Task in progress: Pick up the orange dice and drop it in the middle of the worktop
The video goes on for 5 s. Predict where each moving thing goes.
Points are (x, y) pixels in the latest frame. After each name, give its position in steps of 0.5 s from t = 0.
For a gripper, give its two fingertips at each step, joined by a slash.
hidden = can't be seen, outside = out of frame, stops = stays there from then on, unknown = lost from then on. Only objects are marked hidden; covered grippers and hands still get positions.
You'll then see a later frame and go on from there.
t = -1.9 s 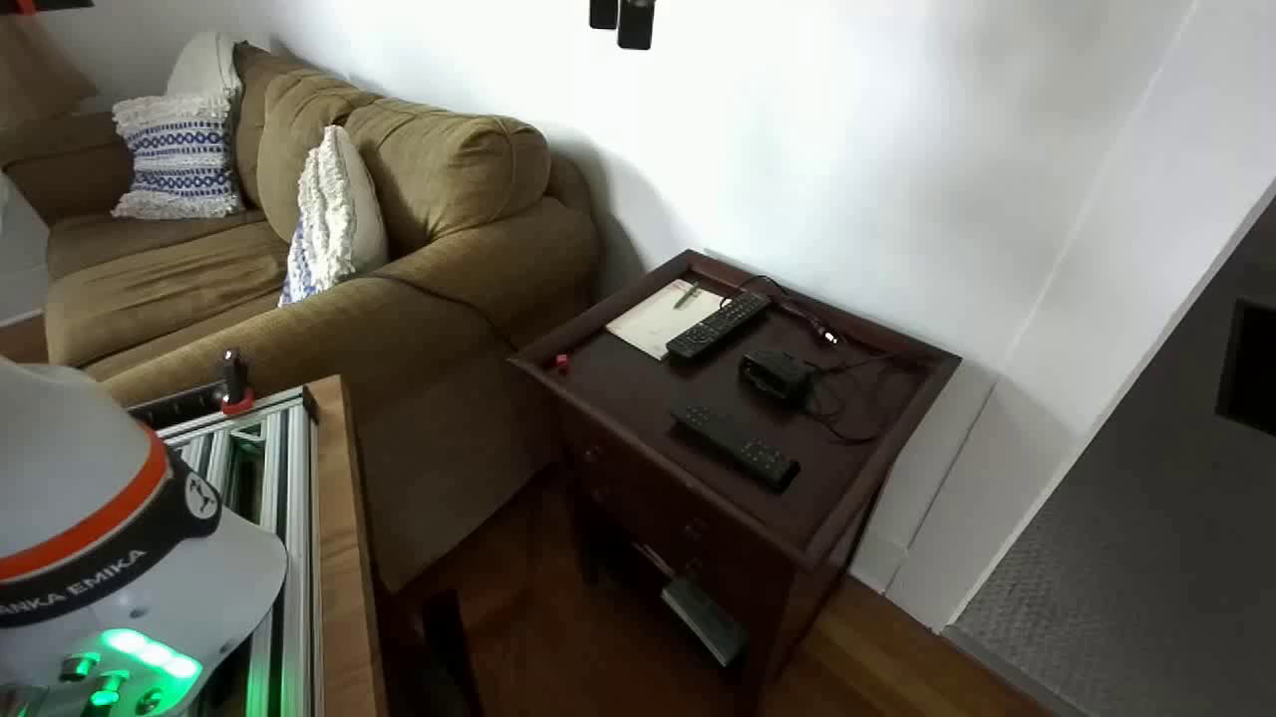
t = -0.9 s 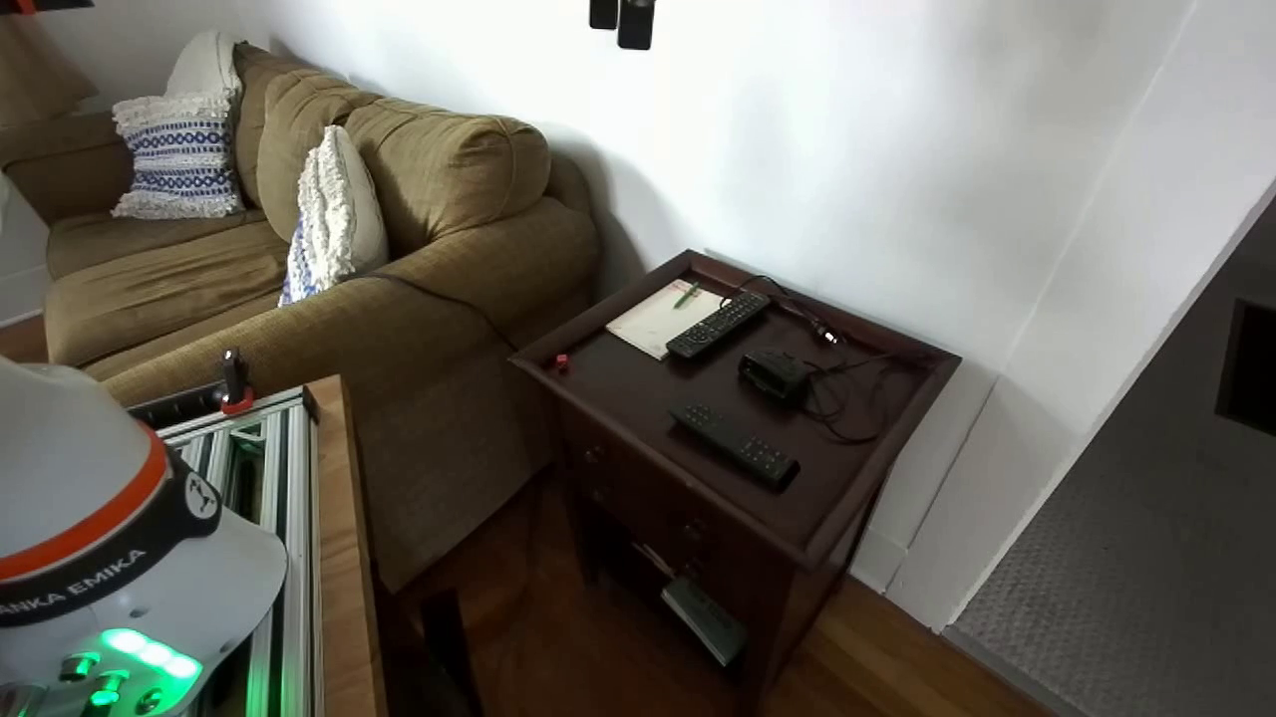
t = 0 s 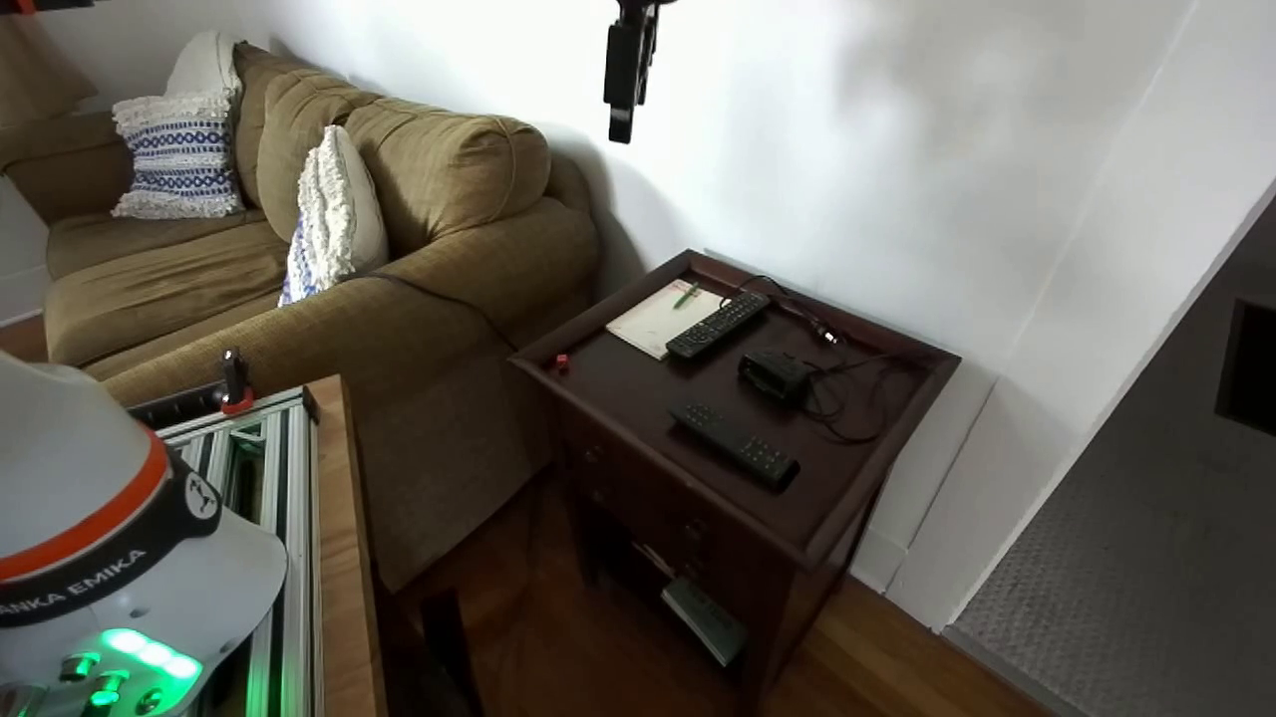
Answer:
gripper: (623, 141)/(636, 106) (608, 244)/(630, 209) (605, 310)/(627, 274) (607, 319)/(628, 283) (597, 329)/(617, 294) (579, 360)/(598, 325) (569, 364)/(585, 327) (561, 368)/(576, 334) (560, 366)/(566, 353) stops

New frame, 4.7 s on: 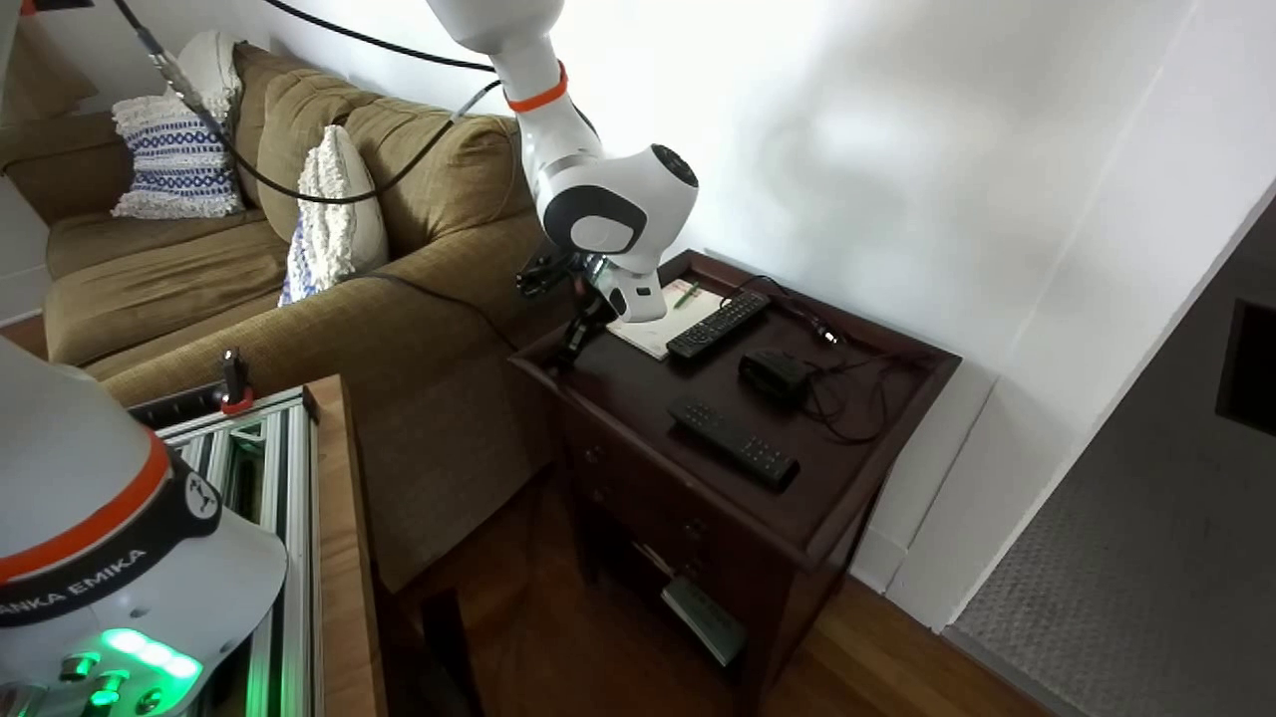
orange dice: hidden hidden (640, 297) (659, 295) (673, 281) (688, 249) (722, 278) (759, 325) (780, 319) stops
gripper: (561, 365)/(565, 358) (572, 345)/(575, 338) (627, 305)/(631, 296) (674, 300)/(678, 290) (689, 283)/(693, 272) (712, 246)/(716, 235) (739, 249)/(743, 238) (757, 261)/(767, 235) (747, 279)/(768, 223) (729, 290)/(744, 234) (678, 347)/(681, 292)

